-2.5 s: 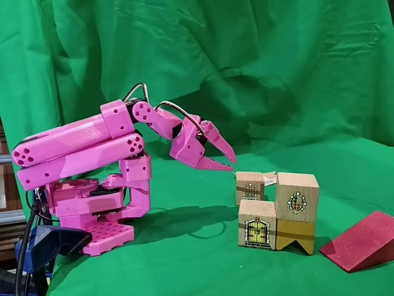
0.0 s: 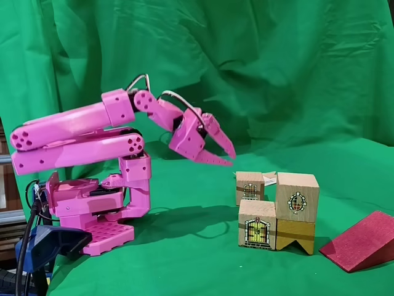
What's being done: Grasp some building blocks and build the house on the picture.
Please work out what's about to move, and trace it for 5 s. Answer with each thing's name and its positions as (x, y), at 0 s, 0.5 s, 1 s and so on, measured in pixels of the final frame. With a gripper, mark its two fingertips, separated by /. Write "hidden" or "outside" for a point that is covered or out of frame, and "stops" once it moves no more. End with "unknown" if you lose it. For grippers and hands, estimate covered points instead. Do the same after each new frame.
pink robot gripper: (232, 165)/(235, 158) (243, 133)/(244, 127) (248, 129)/(251, 123) (251, 127)/(255, 122) (247, 136)/(251, 132) (244, 153)/(249, 149) (245, 160)/(252, 157) (245, 167)/(255, 164) (244, 172)/(259, 169) (240, 172)/(266, 165) (234, 173)/(267, 163)

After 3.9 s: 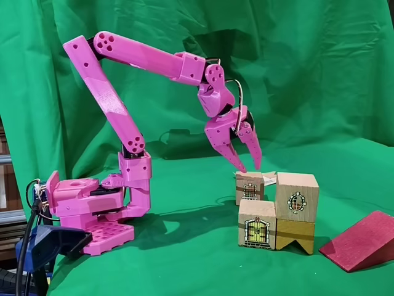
pink robot gripper: (245, 172)/(257, 170) (241, 172)/(264, 166) (236, 172)/(267, 163) (229, 174)/(267, 162) (227, 176)/(268, 163) (231, 179)/(272, 167) (235, 183)/(276, 171) (236, 186)/(276, 176) (236, 189)/(275, 180) (237, 188)/(273, 180) (239, 187)/(271, 181)

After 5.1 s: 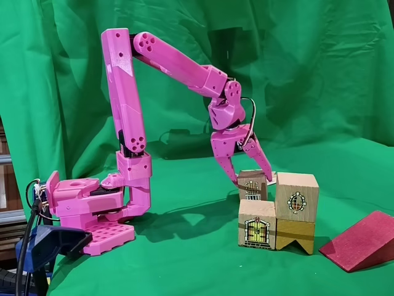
wooden block with arched window: (252, 187) (253, 186) (254, 186) (255, 185) (258, 178) (249, 171) (241, 168) (239, 165) (238, 161) (234, 168) (230, 179)
pink robot gripper: (239, 187)/(271, 181) (239, 186)/(271, 179) (240, 184)/(271, 178) (240, 183)/(272, 177) (243, 177)/(274, 170) (234, 170)/(265, 164) (225, 167)/(258, 161) (222, 162)/(257, 156) (219, 158)/(256, 151) (214, 165)/(252, 157) (209, 176)/(249, 168)

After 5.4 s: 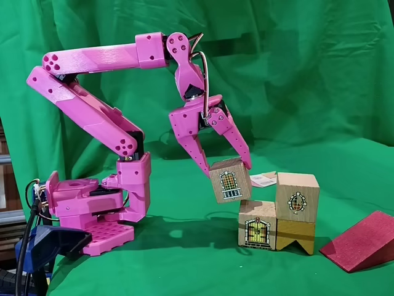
wooden block with arched window: (230, 180) (231, 181) (238, 180) (245, 180) (251, 181) (250, 185) stops
pink robot gripper: (210, 178)/(250, 170) (210, 178)/(251, 170) (217, 178)/(258, 169) (223, 178)/(265, 168) (228, 179)/(270, 168) (227, 183)/(270, 173) (227, 183)/(270, 174) (229, 185)/(271, 175) stops

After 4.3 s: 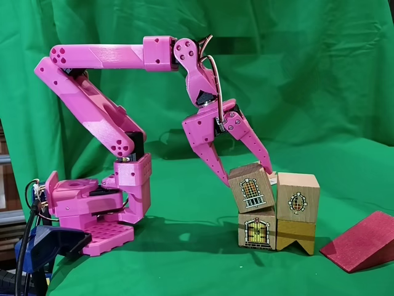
pink robot gripper: (230, 186)/(271, 174) (230, 186)/(271, 174) (230, 187)/(271, 174) (230, 187)/(272, 174) (230, 187)/(272, 174) (232, 187)/(274, 172) (236, 175)/(277, 155) (242, 161)/(280, 134) (268, 153)/(302, 119) (307, 150)/(339, 109) (342, 156)/(367, 110)

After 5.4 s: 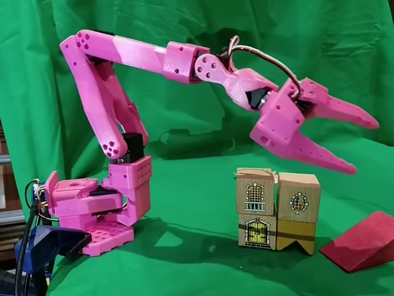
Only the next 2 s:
pink robot gripper: (355, 172)/(378, 127) (376, 195)/(388, 153) (373, 208)/(376, 173) (393, 217)/(388, 184) (393, 223)/(379, 194)

